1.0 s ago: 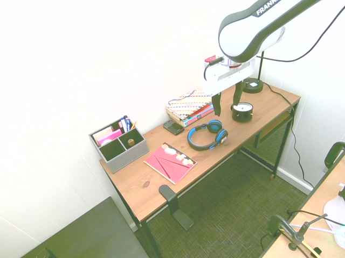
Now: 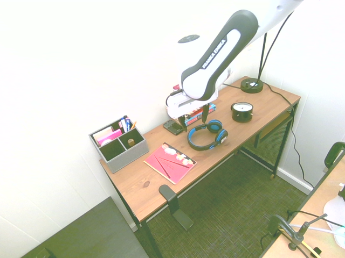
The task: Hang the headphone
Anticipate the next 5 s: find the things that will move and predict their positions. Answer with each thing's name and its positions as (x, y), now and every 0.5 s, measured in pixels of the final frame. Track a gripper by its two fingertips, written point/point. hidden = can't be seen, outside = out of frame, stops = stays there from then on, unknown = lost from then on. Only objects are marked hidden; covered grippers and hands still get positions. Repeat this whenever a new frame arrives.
black and blue headphones: (208, 135) (208, 135) (208, 135) (207, 135) (206, 133) (206, 145) (207, 174) (208, 202) (202, 216) (192, 222) (182, 228)
robot gripper: (185, 131)/(204, 123) (185, 138)/(199, 131) (184, 144)/(195, 140) (186, 145)/(191, 142) (187, 142)/(190, 140) (187, 152)/(190, 151) (188, 181)/(191, 179) (189, 209)/(192, 207) (186, 221)/(188, 219) (180, 225)/(183, 222) (175, 229)/(178, 225)

